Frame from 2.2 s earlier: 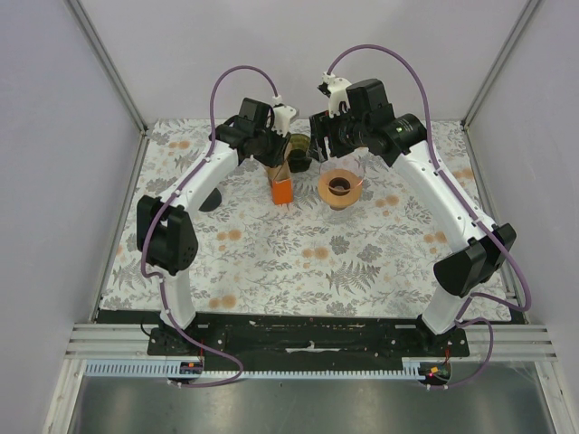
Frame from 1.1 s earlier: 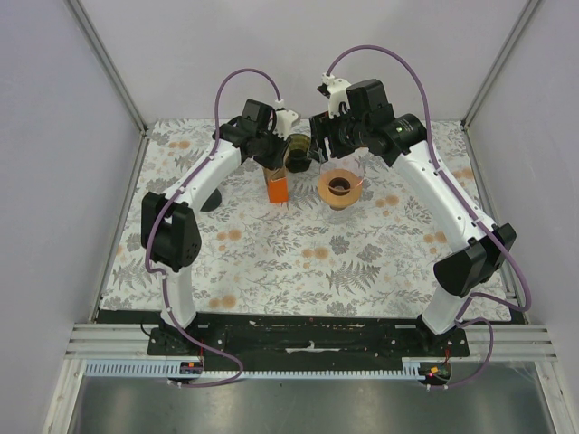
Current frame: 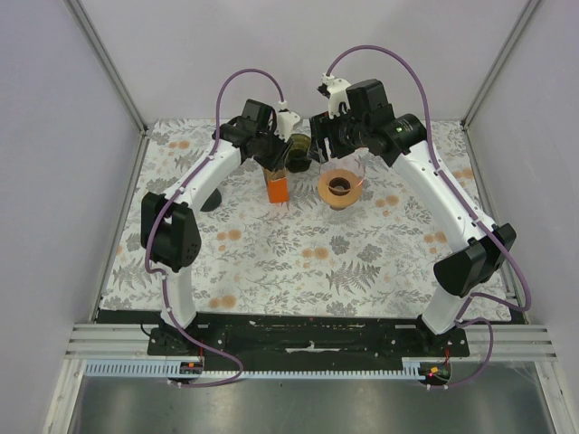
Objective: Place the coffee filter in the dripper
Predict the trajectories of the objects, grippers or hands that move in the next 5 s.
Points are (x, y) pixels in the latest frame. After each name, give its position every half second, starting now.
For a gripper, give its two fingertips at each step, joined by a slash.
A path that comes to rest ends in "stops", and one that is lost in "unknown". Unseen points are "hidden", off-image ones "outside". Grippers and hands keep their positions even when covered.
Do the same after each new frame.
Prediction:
robot's left gripper: (277, 163)/(283, 168) (276, 164)/(280, 168) (275, 164)/(280, 168) (276, 166)/(281, 170) (274, 162)/(279, 166) (274, 161)/(278, 165) (274, 159)/(278, 163) (274, 159)/(279, 163) (275, 159)/(279, 164) (273, 160)/(277, 164) (273, 149)/(282, 156)

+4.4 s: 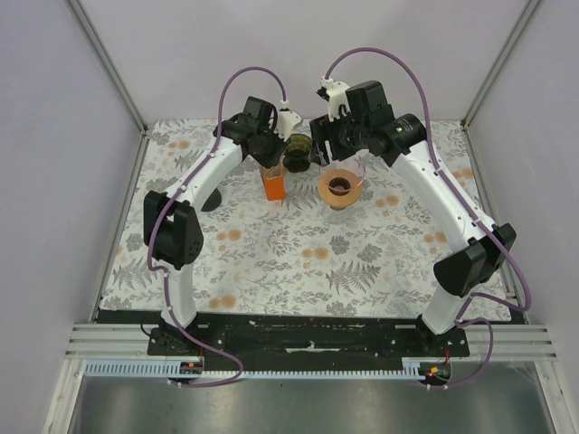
brown paper coffee filter: (273, 167) (273, 165) (272, 166) (272, 159) (274, 147) (276, 159) (282, 176) stops
robot's left gripper: (273, 161)/(277, 164) (273, 151)/(281, 158) (274, 157)/(282, 163) (275, 158)/(275, 158) (270, 134)/(270, 134) (259, 174)/(259, 174) (262, 184)/(262, 184) stops
robot's right gripper: (311, 159)/(330, 150) (311, 159)/(330, 150) (311, 159)/(330, 150) (311, 159)/(330, 150) (315, 153)/(333, 137) (331, 204)/(333, 170) (302, 203)/(301, 172) (294, 197)/(294, 171) (293, 199)/(292, 179) (294, 195)/(296, 169) (296, 189)/(298, 165)

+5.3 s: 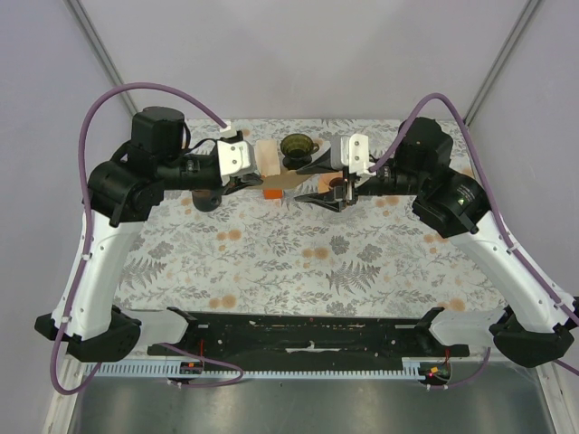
brown paper coffee filter: (283, 180) (285, 179) (287, 178) (287, 181) (289, 185) (287, 178) (287, 170) (299, 164) (306, 161) stops
robot's left gripper: (263, 181)/(263, 181) (262, 181)/(262, 181) (263, 181)/(263, 181) (264, 181)/(264, 181) (263, 181)/(263, 181) (262, 178)/(262, 178) (266, 172)/(266, 172) (277, 166)/(277, 166) (282, 163)/(282, 163) stops
robot's right gripper: (296, 196)/(296, 173) (294, 191)/(297, 163) (294, 187)/(295, 167) (293, 187)/(295, 167) (292, 193)/(292, 174) (291, 196)/(291, 181) (316, 175)/(322, 152) (326, 190)/(326, 171) (325, 192)/(324, 180) (326, 184)/(325, 179) (330, 180)/(330, 176)

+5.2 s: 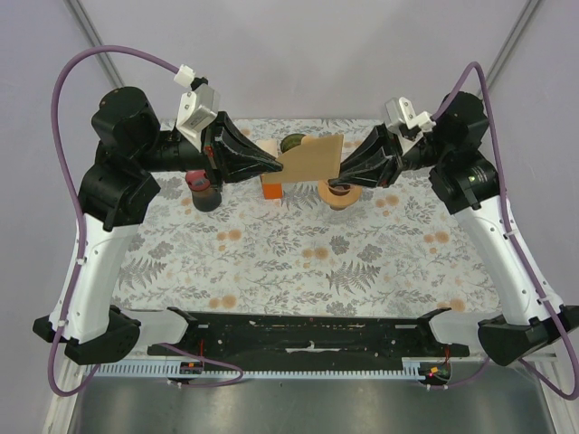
brown paper coffee filter: (308, 160) (308, 161) (308, 163) (308, 158) (306, 153) (305, 150) (304, 149) (304, 150) (304, 149) (284, 121) (266, 113)
robot's left gripper: (283, 165)/(283, 165) (283, 165)/(283, 165) (284, 165)/(284, 165) (284, 165)/(284, 165) (284, 164)/(284, 164) (282, 155)/(282, 155) (282, 155)/(282, 155) (281, 152)/(281, 152) (281, 154)/(281, 154) (268, 132)/(268, 132) (260, 122)/(260, 122)
robot's right gripper: (330, 179)/(329, 175) (332, 184)/(330, 176) (334, 191)/(329, 176) (333, 186)/(331, 181) (332, 190)/(329, 181) (338, 182)/(335, 163) (334, 172)/(333, 154) (335, 170)/(334, 160) (321, 168)/(320, 162) (295, 131)/(295, 131) (262, 115)/(262, 115)

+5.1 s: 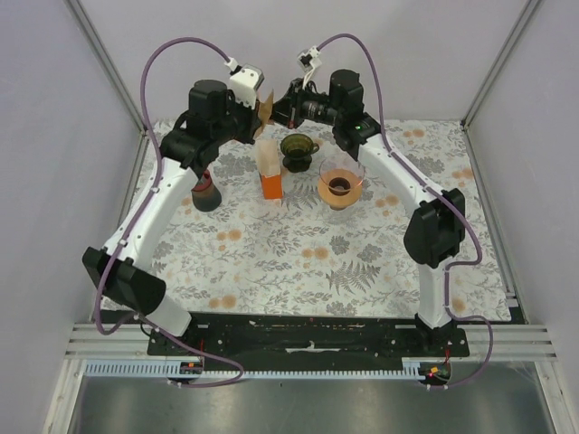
brown paper coffee filter: (264, 113) (267, 120) (267, 128) (268, 131) (269, 131) (288, 112) (311, 124) (321, 107) (314, 123) (304, 157) (298, 187)
robot's left gripper: (261, 123)/(261, 123) (265, 131)/(265, 131) (264, 141)/(264, 141) (265, 147)/(265, 147) (258, 156)/(270, 155) (251, 118)/(266, 123) (259, 128)/(268, 143) (263, 109)/(274, 119) (260, 110)/(269, 126) (249, 129)/(252, 146) (284, 184)/(283, 191)
robot's right gripper: (261, 115)/(261, 115) (270, 130)/(270, 130) (269, 138)/(269, 138) (269, 142)/(269, 142) (272, 146)/(272, 146) (298, 117)/(298, 117) (328, 140)/(328, 140) (344, 105)/(344, 105) (336, 115)/(336, 115) (321, 139)/(321, 139) (313, 190)/(313, 190)

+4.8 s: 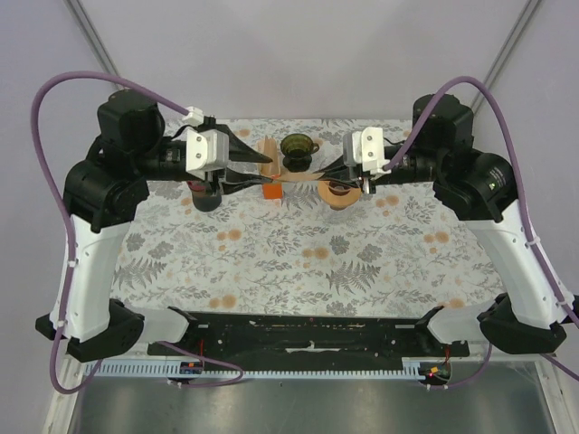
brown paper coffee filter: (298, 177) (297, 194) (295, 188) (295, 168) (295, 142) (308, 94) (305, 90) (303, 103) (303, 124) (305, 141) (308, 143)
robot's left gripper: (272, 163)/(272, 179) (283, 184)/(282, 193) (283, 187)/(283, 187) (278, 178)/(278, 178) (270, 139)/(273, 146) (265, 100)/(287, 119) (277, 95)/(291, 103) (289, 107)/(289, 107) (278, 130)/(278, 130) (282, 140)/(282, 140) (285, 143)/(286, 146)
robot's right gripper: (313, 175)/(313, 175) (313, 194)/(313, 194) (310, 189)/(310, 189) (304, 162)/(304, 162) (310, 149)/(310, 149) (322, 98)/(322, 98) (323, 98)/(323, 98) (300, 112)/(314, 101) (332, 129)/(355, 83) (325, 170)/(317, 134) (303, 156)/(303, 156)

